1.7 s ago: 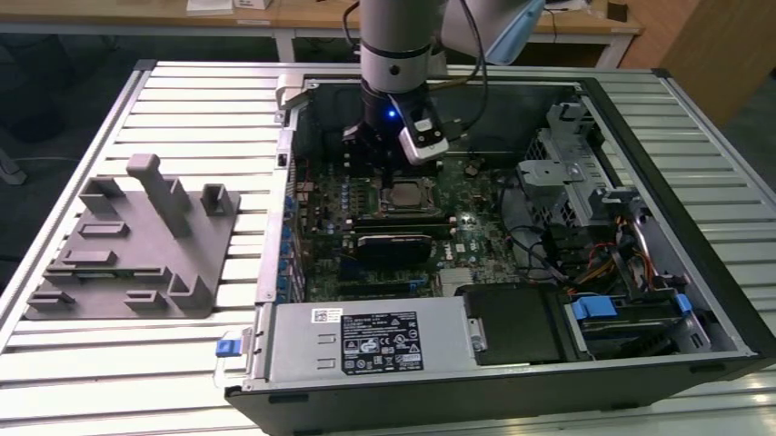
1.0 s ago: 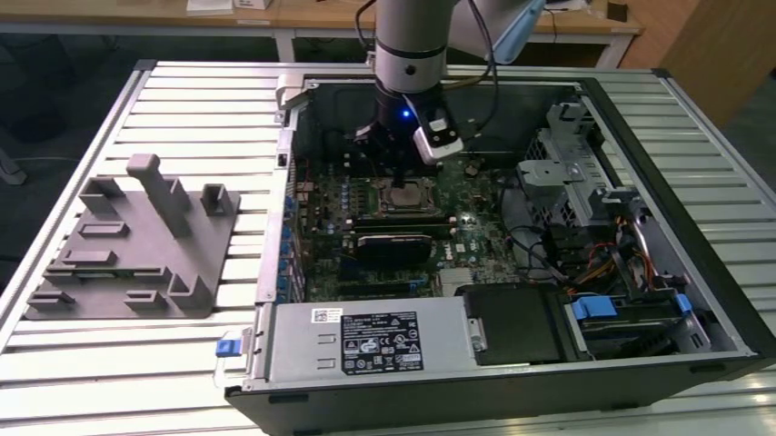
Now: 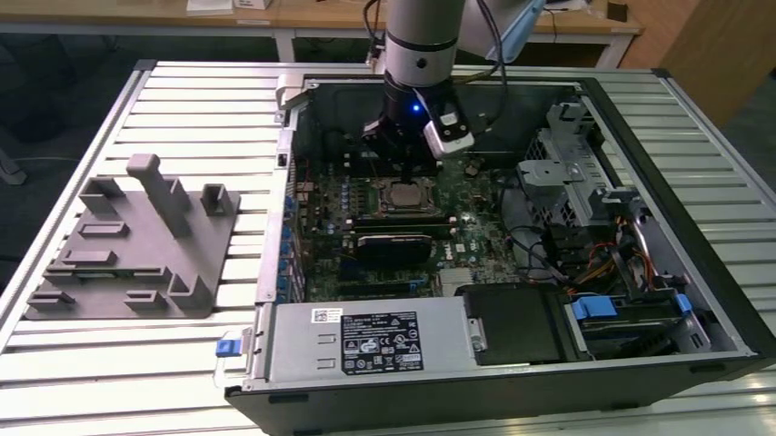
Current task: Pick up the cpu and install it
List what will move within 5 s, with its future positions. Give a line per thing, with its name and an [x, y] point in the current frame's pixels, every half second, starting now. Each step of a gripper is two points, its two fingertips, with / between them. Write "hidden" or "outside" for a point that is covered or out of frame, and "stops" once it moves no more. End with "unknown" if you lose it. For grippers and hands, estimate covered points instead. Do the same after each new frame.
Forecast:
gripper: [405, 180]/[405, 180] [406, 179]/[405, 179] [406, 179]/[405, 179] [406, 179]/[405, 179] [402, 179]/[402, 179] [397, 179]/[397, 179] [392, 179]/[391, 179] [385, 179]/[385, 179] [379, 179]/[378, 179] [371, 179]/[371, 179] [367, 179]/[366, 179]

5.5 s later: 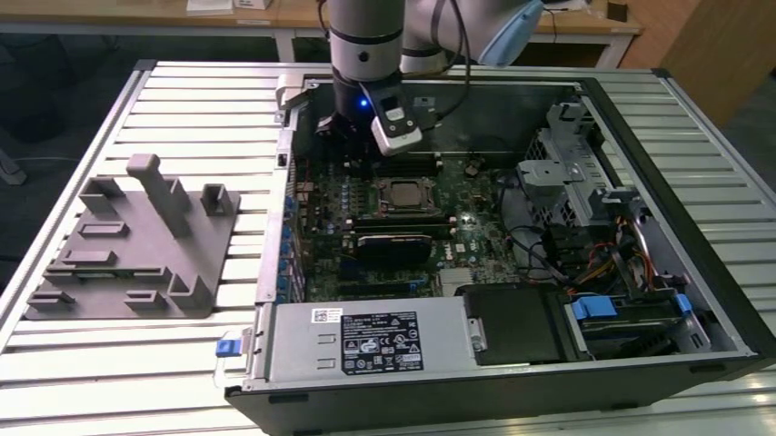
gripper: [366, 176]/[366, 176] [366, 171]/[366, 171] [365, 170]/[364, 170] [361, 167]/[361, 167] [360, 163]/[359, 163] [357, 159]/[357, 159] [357, 156]/[356, 156] [357, 153]/[356, 153] [360, 153]/[360, 153] [367, 153]/[367, 153] [370, 153]/[370, 153]

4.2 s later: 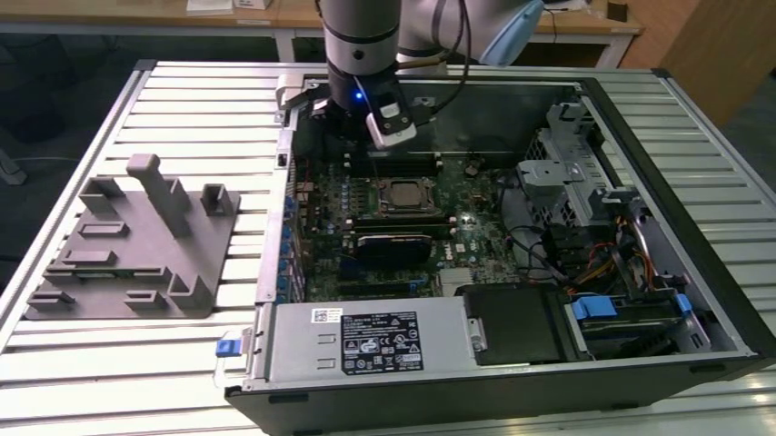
metal CPU socket lever: [375, 166] [380, 167] [386, 168] [391, 168] [397, 169] stops
gripper: [363, 153]/[362, 153] [370, 153]/[369, 153] [370, 153]/[370, 153] [374, 153]/[374, 153] [379, 154]/[379, 154] [380, 154]/[380, 154] [384, 155]/[384, 155] [389, 156]/[389, 156] [392, 158]/[391, 158] [394, 161]/[393, 161] [396, 163]/[396, 163]

